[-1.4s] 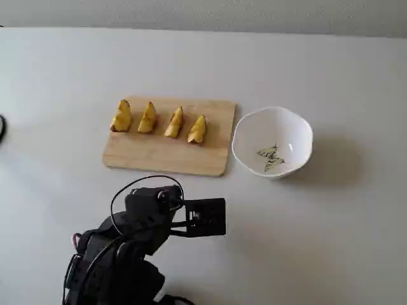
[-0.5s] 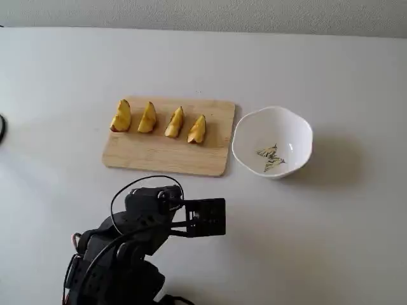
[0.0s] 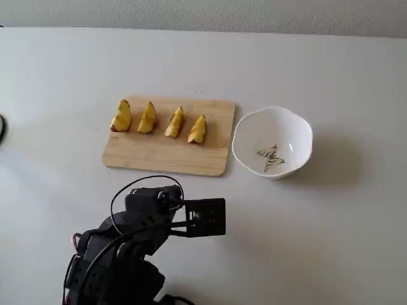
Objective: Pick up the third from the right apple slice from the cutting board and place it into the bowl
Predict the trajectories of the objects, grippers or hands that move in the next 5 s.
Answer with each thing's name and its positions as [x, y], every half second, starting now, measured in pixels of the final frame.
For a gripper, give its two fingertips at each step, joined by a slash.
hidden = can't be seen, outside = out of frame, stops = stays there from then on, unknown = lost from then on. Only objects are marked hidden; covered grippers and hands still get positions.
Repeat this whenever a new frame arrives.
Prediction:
yellow apple slice: [148, 119] [148, 119] [148, 119] [148, 119] [148, 119] [148, 119] [148, 119] [151, 121] [149, 115] [195, 65] [265, 81]
gripper: [180, 193]/[180, 193] [180, 193]/[180, 193] [179, 193]/[179, 193] [147, 164]/[147, 164] [142, 119]/[130, 105] [153, 117]/[131, 99] [160, 126]/[139, 110] [162, 126]/[152, 117] [154, 114]/[150, 110] [192, 58]/[192, 49] [272, 91]/[275, 82]

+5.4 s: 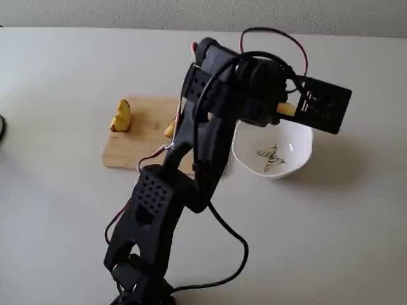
yellow apple slice: [279, 107] [273, 132] [270, 139] [268, 146] [266, 152] stops
gripper: [278, 112]/[281, 104] [272, 131]/[275, 124] [272, 136]/[279, 122] [193, 72]/[193, 71] [77, 130]/[77, 130] [148, 178]/[148, 178] [182, 209]/[182, 209] [192, 222]/[192, 222] stops

